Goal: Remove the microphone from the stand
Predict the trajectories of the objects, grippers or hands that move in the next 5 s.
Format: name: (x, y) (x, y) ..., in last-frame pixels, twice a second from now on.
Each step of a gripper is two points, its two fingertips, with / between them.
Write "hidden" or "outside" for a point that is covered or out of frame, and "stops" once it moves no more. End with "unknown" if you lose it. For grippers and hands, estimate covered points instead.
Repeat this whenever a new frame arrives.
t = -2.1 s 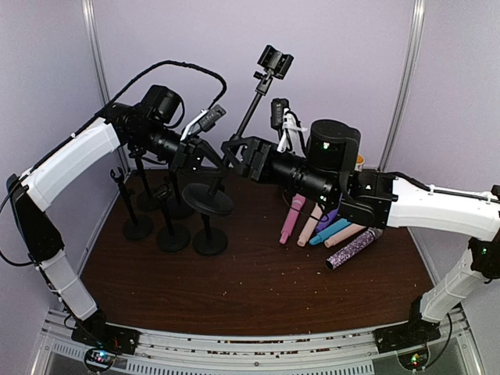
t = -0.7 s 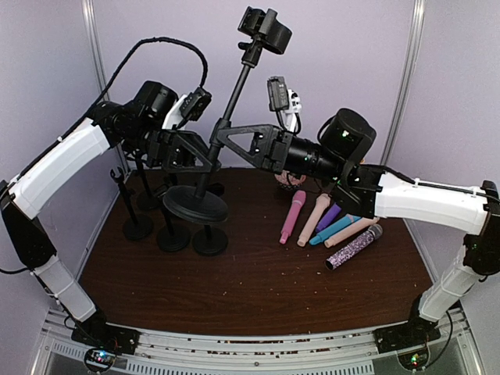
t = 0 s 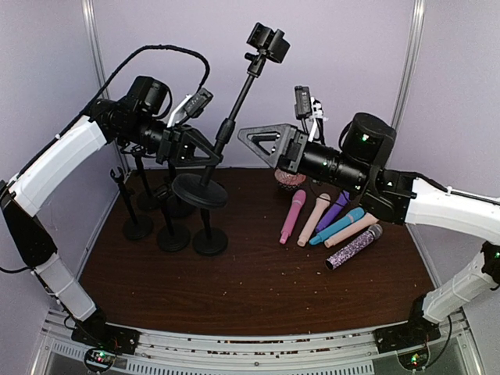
black microphone stand with wide holder: (229, 123) (232, 129) (231, 128) (223, 126) (214, 125) (218, 126) (221, 138) (220, 140) (229, 144) (260, 154) (239, 172)
left gripper: (219, 161)/(220, 158) (219, 162)/(220, 159) (219, 162)/(220, 159) (212, 162)/(215, 159) (204, 165)/(211, 162) (208, 165)/(214, 161) (217, 162)/(219, 158) (218, 162)/(219, 158) (212, 161)/(215, 157) (186, 148)/(191, 140) (149, 148)/(154, 143)
right gripper: (238, 135)/(241, 131) (217, 136)/(227, 130) (220, 138)/(230, 130) (215, 135)/(222, 128) (210, 133)/(216, 128) (220, 132)/(223, 128) (213, 143)/(221, 139) (212, 143)/(220, 139) (214, 142)/(229, 140) (248, 154)/(261, 152) (229, 181)/(240, 177)

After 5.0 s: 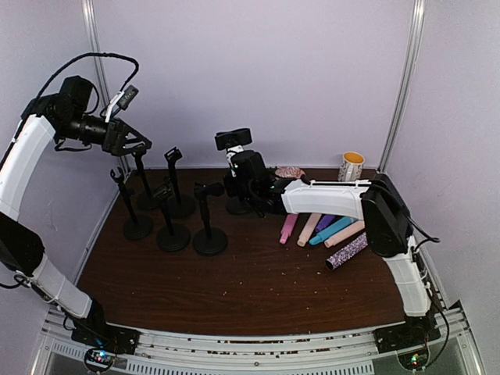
black microphone stand with wide holder: (237, 173) (241, 188) (248, 202) (251, 213) (251, 223) (247, 226) (245, 227) (249, 229) (261, 236) (273, 245) (277, 249)
left gripper: (146, 148)/(151, 144) (132, 150)/(134, 145) (119, 151)/(120, 147) (120, 159)/(121, 156) (126, 169)/(127, 166) (130, 176)/(131, 173) (137, 183)/(138, 177) (151, 190)/(149, 179) (156, 190)/(153, 177) (154, 181)/(151, 167) (163, 182)/(161, 166)
right gripper: (227, 183)/(238, 179) (225, 192)/(236, 188) (227, 200)/(238, 195) (226, 203)/(236, 198) (224, 206)/(234, 200) (223, 206)/(233, 201) (225, 214)/(236, 209) (231, 233)/(246, 228) (242, 246)/(260, 241) (260, 259)/(275, 252) (262, 265)/(279, 260)

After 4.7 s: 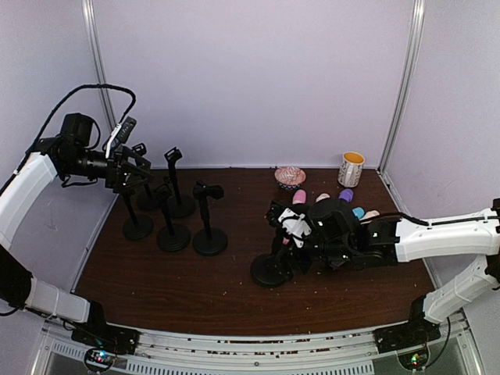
black microphone stand with wide holder: (278, 248) (276, 250) (275, 254) (269, 253) (263, 251) (256, 250) (257, 251) (259, 251) (257, 239) (251, 217) (247, 196)
left gripper: (153, 177)/(151, 163) (171, 185)/(169, 168) (212, 196)/(214, 173) (221, 209)/(227, 188) (229, 223)/(239, 204) (238, 236)/(251, 219) (241, 237)/(253, 221) (244, 238)/(254, 223) (242, 227)/(252, 214) (236, 207)/(247, 196) (231, 188)/(242, 179)
right gripper: (267, 265)/(281, 257) (259, 265)/(278, 262) (263, 272)/(278, 268) (258, 272)/(272, 267) (252, 272)/(266, 265) (246, 272)/(260, 264) (248, 272)/(261, 264) (249, 273)/(263, 265) (264, 259)/(276, 259) (289, 234)/(300, 248) (311, 212)/(320, 238)

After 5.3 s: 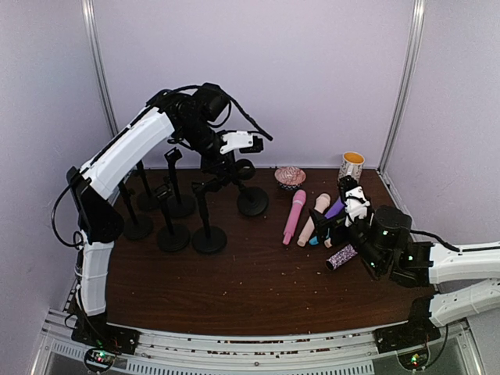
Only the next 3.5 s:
black microphone stand with wide holder: (246, 190) (253, 184) stops
left gripper: (229, 181)/(240, 173) (239, 166)/(247, 158) (228, 166)/(237, 163) (190, 201)/(200, 194) (150, 242)/(159, 229) (138, 233)/(147, 221) (131, 226)/(139, 214) (128, 228)/(137, 216)
right gripper: (310, 211)/(320, 239) (310, 206)/(319, 236) (310, 194)/(319, 223) (345, 192)/(348, 217) (389, 194)/(386, 213) (399, 204)/(392, 222) (394, 206)/(388, 224) (380, 207)/(378, 224)

